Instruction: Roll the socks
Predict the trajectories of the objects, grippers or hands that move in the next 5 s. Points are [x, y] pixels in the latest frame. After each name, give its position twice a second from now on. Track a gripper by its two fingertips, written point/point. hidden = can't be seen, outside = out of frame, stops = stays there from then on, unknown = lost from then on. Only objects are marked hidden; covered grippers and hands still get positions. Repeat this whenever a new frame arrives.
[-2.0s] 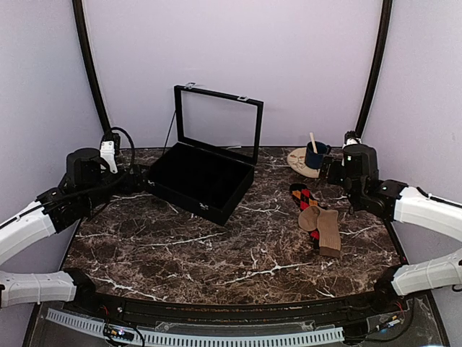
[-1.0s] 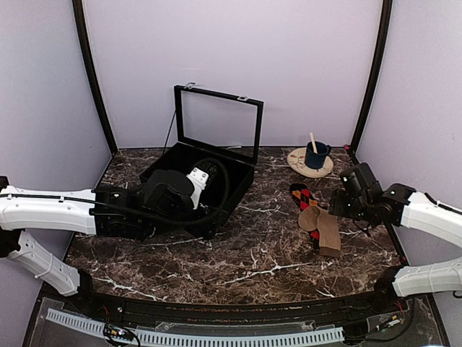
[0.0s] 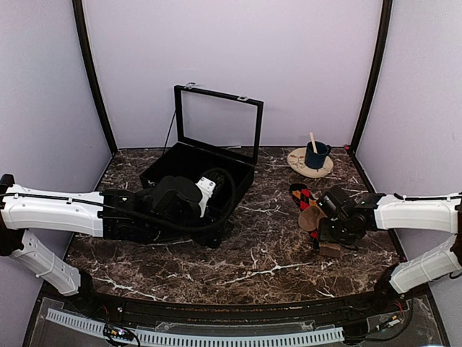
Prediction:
tan ribbed sock: [323, 228] [323, 228] [323, 228] [323, 229] [323, 229] [323, 229] [322, 228] [311, 221] [264, 225] [193, 245] [228, 249]
left gripper: [217, 247]/[232, 227] [217, 247]/[234, 226] [219, 247]/[235, 227] [218, 247]/[235, 226] [214, 250]/[230, 229] [214, 250]/[230, 229] [213, 249]/[230, 228] [206, 245]/[222, 222] [175, 236]/[187, 213] [149, 228]/[157, 202] [168, 238]/[177, 212]
right gripper: [320, 244]/[320, 226] [318, 245]/[319, 228] [318, 247]/[319, 230] [314, 237]/[315, 219] [315, 243]/[315, 226] [313, 248]/[312, 232] [314, 244]/[313, 234] [307, 223]/[305, 217] [255, 216]/[252, 211] [197, 235]/[193, 229] [241, 239]/[237, 234]

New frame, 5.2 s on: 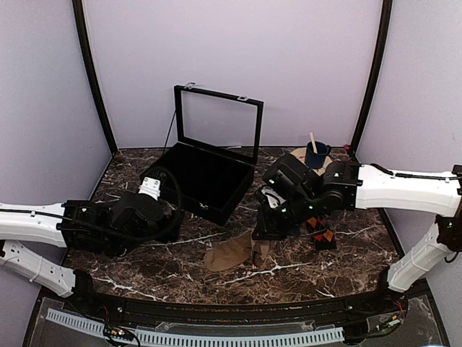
tan ribbed sock: [240, 251] [245, 251] [247, 250] [249, 248] stops
left gripper: [175, 241]/[183, 215] [202, 276]/[220, 256] [223, 282]/[237, 264] [222, 273]/[233, 257] [218, 272]/[227, 260] [217, 271]/[224, 261] [215, 271]/[221, 262] [213, 270]/[220, 261] [213, 269]/[222, 257] [213, 269]/[224, 252] [213, 267]/[224, 251]
right gripper: [256, 241]/[252, 236] [261, 245]/[257, 241] [266, 244]/[263, 240] [273, 240]/[270, 237] [279, 233]/[276, 230] [277, 221]/[273, 218] [277, 206]/[271, 203] [280, 208]/[272, 204] [287, 243]/[277, 231] [285, 252]/[273, 234] [284, 254]/[272, 238]

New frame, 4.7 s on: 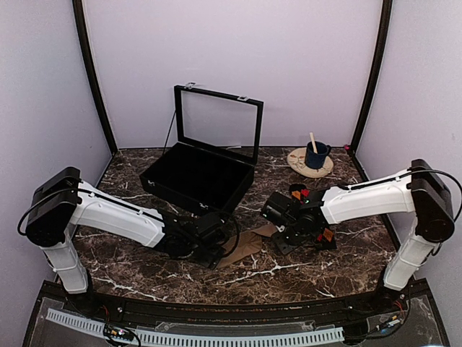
tan ribbed sock: [250, 244] [249, 244] [245, 243] [245, 246] [244, 250] [233, 252] [231, 252] stops
left gripper: [213, 268]/[224, 252] [212, 267]/[224, 250] [210, 266]/[221, 250] [208, 266]/[218, 250] [206, 265]/[218, 249] [203, 265]/[217, 249] [196, 264]/[210, 247] [189, 264]/[203, 245] [183, 262]/[196, 243] [182, 263]/[195, 243] [188, 265]/[202, 246]
right gripper: [284, 254]/[272, 236] [283, 254]/[272, 239] [280, 249]/[270, 234] [283, 250]/[272, 238] [278, 261]/[274, 253] [252, 264]/[249, 261] [239, 259]/[235, 256] [225, 254]/[221, 252] [215, 249]/[207, 243] [213, 244]/[202, 235] [231, 236]/[217, 230]

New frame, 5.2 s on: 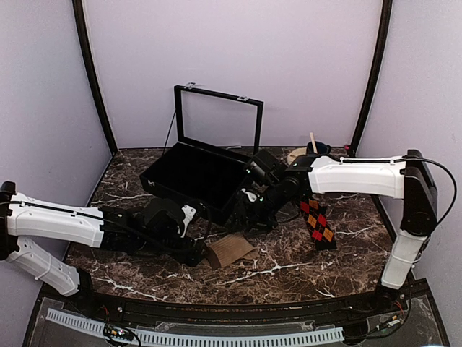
left gripper: [193, 266]/[207, 248] [203, 260]/[216, 249] [206, 258]/[219, 248] [208, 257]/[217, 250] [209, 257]/[215, 252] [207, 252]/[212, 248] [207, 248]/[212, 244] [200, 251]/[204, 248] stops
right gripper: [244, 233]/[229, 228] [259, 238]/[245, 234] [260, 238]/[247, 235] [260, 238]/[248, 235] [262, 240]/[250, 238] [262, 245]/[253, 243] [259, 249]/[251, 246] [254, 247]/[246, 244] [246, 243]/[239, 241] [244, 248]/[236, 245] [241, 253]/[233, 250]

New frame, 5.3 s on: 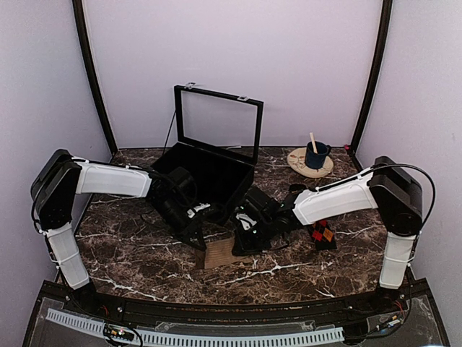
left gripper: [202, 252]/[206, 249] [201, 248]/[206, 245] [204, 238]/[212, 234] [207, 247]/[215, 243] [208, 255]/[216, 251] [209, 256]/[216, 251] [208, 256]/[216, 252] [207, 258]/[214, 254] stops
right gripper: [239, 256]/[232, 253] [239, 256]/[233, 253] [240, 256]/[234, 253] [241, 256]/[234, 252] [245, 255]/[238, 251] [251, 254]/[243, 249] [241, 251]/[234, 247] [227, 253]/[219, 248] [231, 252]/[225, 247] [239, 248]/[234, 243] [249, 246]/[244, 240]

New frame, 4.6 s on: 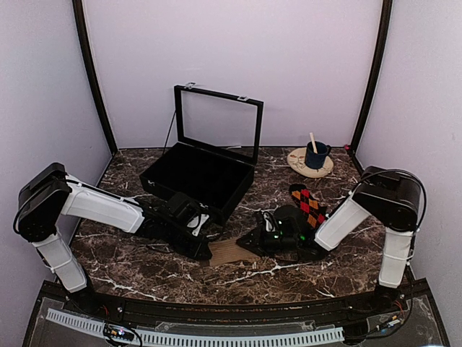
left gripper: [206, 261]/[212, 257] [206, 260]/[213, 257] [209, 256]/[216, 252] [209, 254]/[215, 249] [202, 244]/[213, 238] [195, 245]/[208, 235] [197, 260]/[209, 249] [201, 271]/[211, 261] [207, 269]/[215, 260] stops
right gripper: [241, 247]/[235, 242] [251, 246]/[246, 239] [251, 252]/[245, 246] [258, 277]/[253, 271] [256, 273]/[248, 257] [258, 254]/[250, 238] [251, 243]/[244, 228] [247, 244]/[239, 228] [248, 248]/[241, 234] [250, 253]/[243, 244] [250, 265]/[242, 255]

